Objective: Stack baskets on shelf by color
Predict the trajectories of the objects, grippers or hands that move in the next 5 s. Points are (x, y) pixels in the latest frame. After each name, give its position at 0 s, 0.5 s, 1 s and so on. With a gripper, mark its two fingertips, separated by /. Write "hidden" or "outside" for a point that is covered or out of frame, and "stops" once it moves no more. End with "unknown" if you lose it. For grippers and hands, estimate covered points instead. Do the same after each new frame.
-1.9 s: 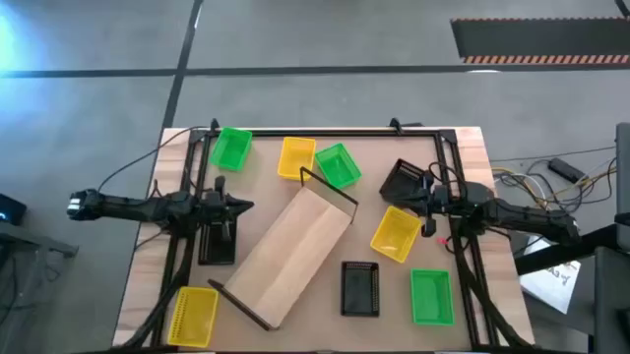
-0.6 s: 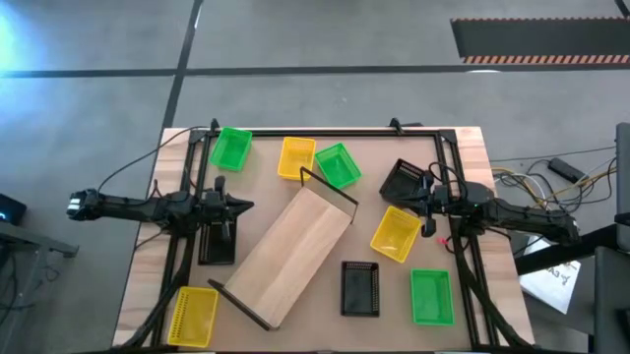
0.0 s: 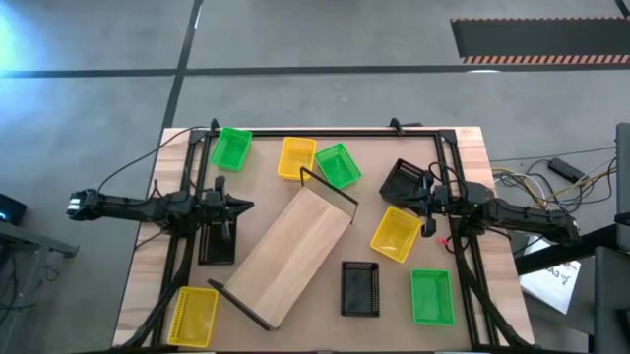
green plastic basket: (231, 148) (231, 148) (231, 148) (231, 148) (231, 148) (231, 148) (231, 148) (231, 148) (231, 148) (231, 141) (273, 170)
robot's left gripper: (254, 206)/(254, 206) (254, 206)/(254, 206) (242, 181)/(242, 181) (206, 143)/(206, 143) (236, 128)/(236, 128) (246, 134)/(250, 135) (237, 147)/(248, 152) (241, 145)/(246, 148) (248, 149)/(248, 149) (244, 140)/(244, 140) (273, 183)/(273, 183)
robot's right gripper: (395, 202)/(395, 202) (395, 201)/(395, 201) (402, 183)/(402, 183) (420, 156)/(420, 156) (410, 152)/(410, 152) (400, 152)/(400, 152) (397, 153)/(397, 153) stops

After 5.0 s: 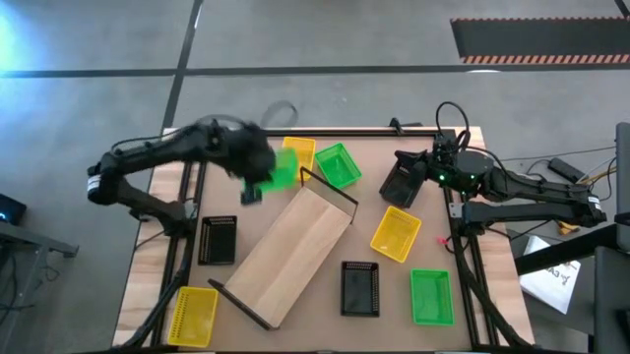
green plastic basket: (273, 170) (304, 211) (324, 211) stops
black plastic basket: (218, 240) (218, 240) (218, 240) (218, 240) (218, 240) (218, 240) (218, 239) (218, 237) (235, 229) (275, 220) (289, 237)
robot's left gripper: (273, 183)/(273, 183) (294, 223)/(294, 223) (314, 227)/(314, 227) (316, 227)/(313, 232) (306, 218)/(304, 231) (254, 222)/(265, 228) (227, 237)/(240, 238) (227, 239)/(235, 240) (248, 236)/(249, 236) (273, 236)/(273, 236) (275, 258)/(275, 258)
robot's right gripper: (395, 151)/(395, 151) (395, 152)/(395, 152) (395, 152)/(395, 152) (395, 152)/(395, 152) (395, 152)/(395, 152) (395, 153)/(395, 153) (395, 152)/(395, 152) (395, 152)/(395, 152) (397, 150)/(397, 150) (395, 149)/(395, 149) (379, 159)/(379, 159)

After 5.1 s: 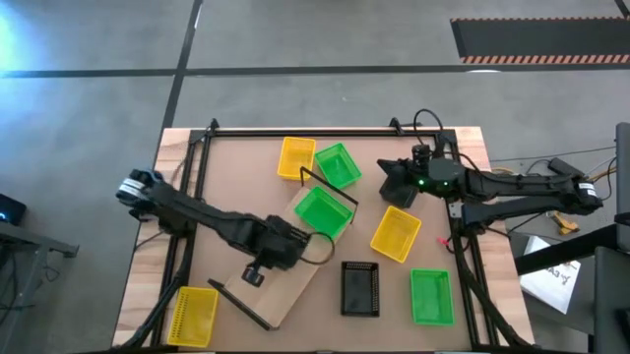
robot's left gripper: (276, 258)/(276, 258) (291, 263)/(291, 263) (291, 263)/(291, 263) (300, 262)/(295, 269) (296, 250)/(299, 261) (278, 225)/(286, 233) (271, 219)/(277, 226) (274, 225)/(279, 234) (274, 231)/(279, 241) stops
robot's right gripper: (378, 159)/(378, 159) (388, 155)/(388, 155) (390, 157)/(390, 157) (389, 159)/(389, 159) (388, 167)/(388, 167) (394, 197)/(394, 197) (395, 257)/(397, 251) (383, 264)/(386, 258) (384, 259)/(384, 258) (387, 252)/(387, 252) (385, 253)/(387, 244)

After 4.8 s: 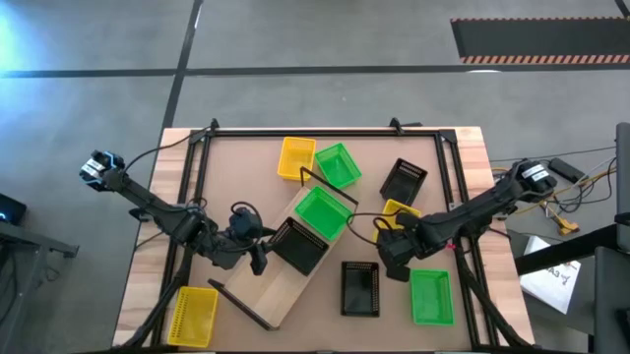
yellow plastic basket: (397, 227) (398, 226) (405, 232) (351, 253) (297, 273) (273, 279) (269, 281) (267, 282) stops
robot's left gripper: (276, 233)/(281, 242) (277, 233)/(281, 242) (278, 233)/(282, 243) (275, 229)/(279, 239) (266, 218)/(269, 227) (263, 215)/(265, 225) (263, 215)/(265, 225) (263, 216)/(266, 225) (263, 216)/(266, 225) (265, 217)/(267, 227) (275, 229)/(277, 239)
robot's right gripper: (388, 254)/(389, 248) (384, 248)/(385, 244) (403, 260)/(403, 260) (410, 323)/(410, 323) (319, 317)/(319, 317) (287, 299)/(287, 299) (286, 298)/(286, 298) (282, 296)/(279, 293) (286, 294)/(281, 285) (334, 285)/(333, 276) (389, 311)/(392, 302)

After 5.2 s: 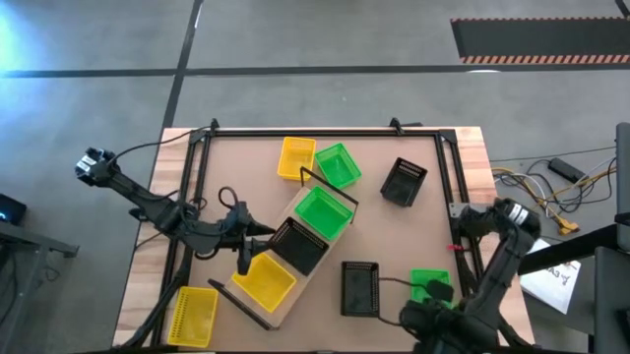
green plastic basket: (432, 297) (433, 295) (435, 288) (395, 267) (354, 246) (328, 228) (324, 217) (322, 210) stops
robot's right gripper: (418, 328)/(420, 317) (429, 327)/(429, 314) (429, 322)/(429, 315) (437, 336)/(437, 336) (395, 307)/(395, 307) (342, 226)/(342, 226) (339, 221)/(339, 221) (340, 224)/(340, 224) (340, 227)/(335, 221) (340, 251)/(339, 242) (369, 317)/(368, 303)

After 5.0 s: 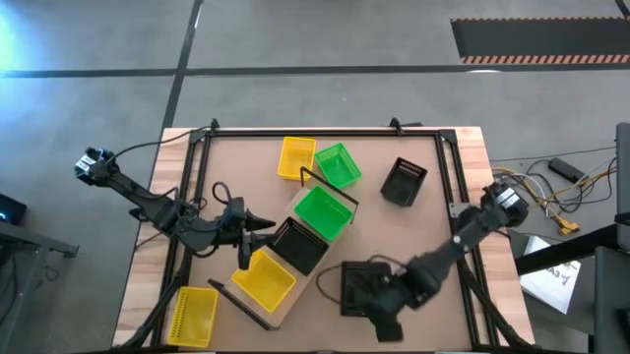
black plastic basket: (360, 289) (360, 289) (362, 290) (330, 275) (288, 248) (294, 246) stops
robot's left gripper: (276, 225)/(278, 235) (277, 230)/(278, 240) (277, 230)/(279, 241) (274, 224)/(275, 234) (261, 205)/(260, 217) (266, 210)/(266, 222) (265, 209)/(265, 221) (265, 210)/(265, 222) (271, 216)/(271, 228) (274, 219)/(276, 230) (279, 192)/(281, 202)
robot's right gripper: (369, 317)/(368, 303) (358, 325)/(358, 311) (365, 319)/(365, 319) (348, 295)/(348, 295) (311, 263)/(311, 263) (316, 259)/(316, 259) (320, 255)/(317, 253) (317, 254)/(314, 244) (372, 229)/(374, 221) (401, 215)/(406, 209) (388, 225)/(392, 219)

